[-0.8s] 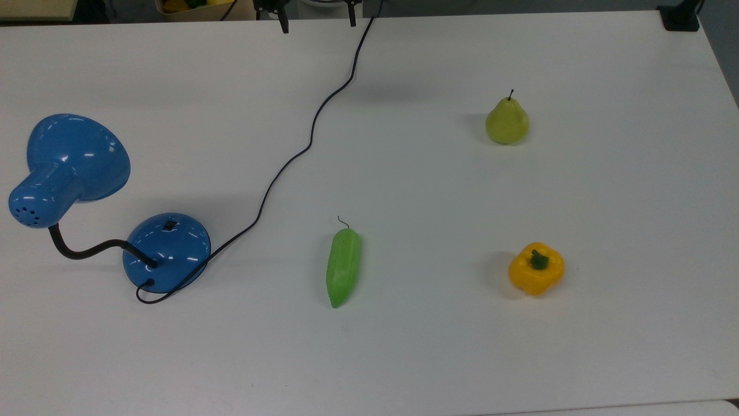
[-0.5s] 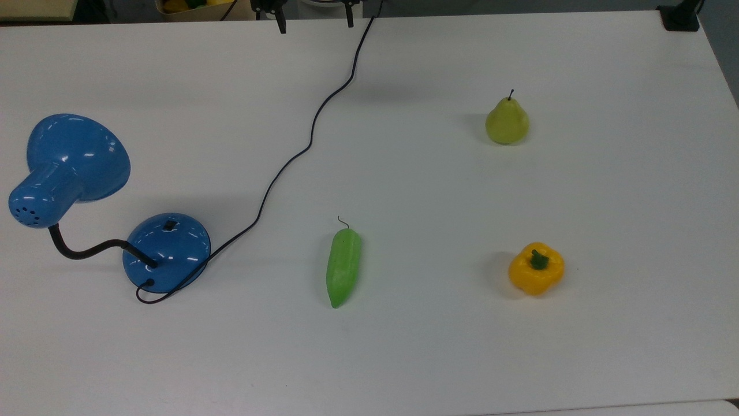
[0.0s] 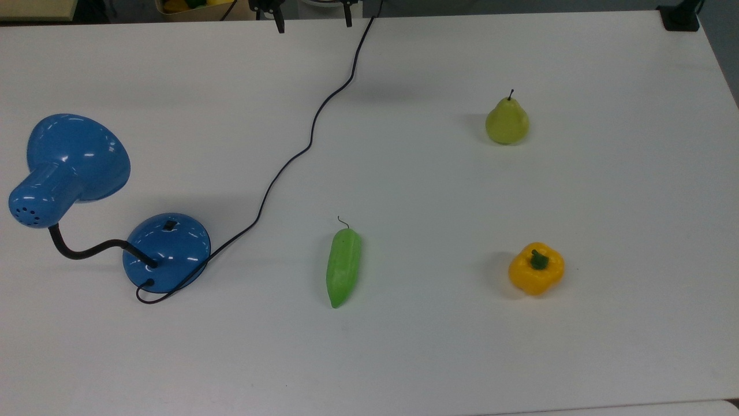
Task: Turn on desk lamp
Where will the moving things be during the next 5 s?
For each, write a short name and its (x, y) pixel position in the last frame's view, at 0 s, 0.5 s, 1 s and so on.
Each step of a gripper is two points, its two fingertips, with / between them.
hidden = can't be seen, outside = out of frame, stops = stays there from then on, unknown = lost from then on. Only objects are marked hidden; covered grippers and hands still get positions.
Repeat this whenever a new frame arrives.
gripper: (284, 28)/(345, 22) (292, 31)/(338, 27) (312, 33)/(320, 32) (315, 32)/(316, 32) (280, 43)/(281, 43) (234, 92)/(235, 92) (213, 151)/(213, 151) (182, 193)/(182, 193) (170, 211)/(170, 211) (154, 219)/(155, 219) (155, 223)/(155, 223)

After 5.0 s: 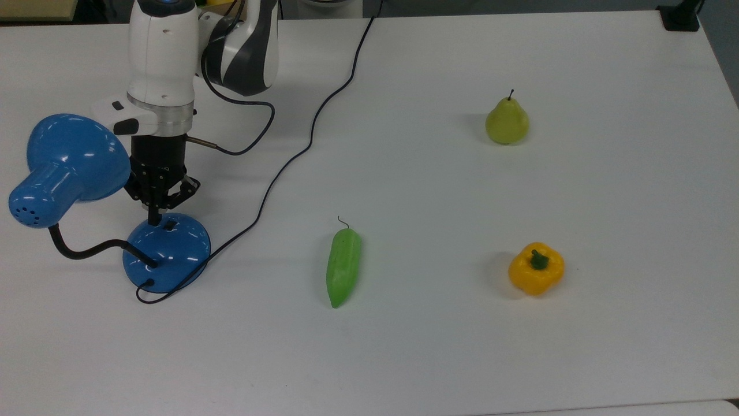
gripper: (155, 223)/(155, 223) (161, 225)/(161, 225) (162, 226)/(163, 226) (163, 226)/(163, 226) (163, 227)/(163, 227) (162, 229)/(163, 229) (170, 221)/(170, 221) (195, 158)/(210, 160) (198, 74)/(252, 84) (244, 33)/(302, 46) (278, 35)/(338, 44)

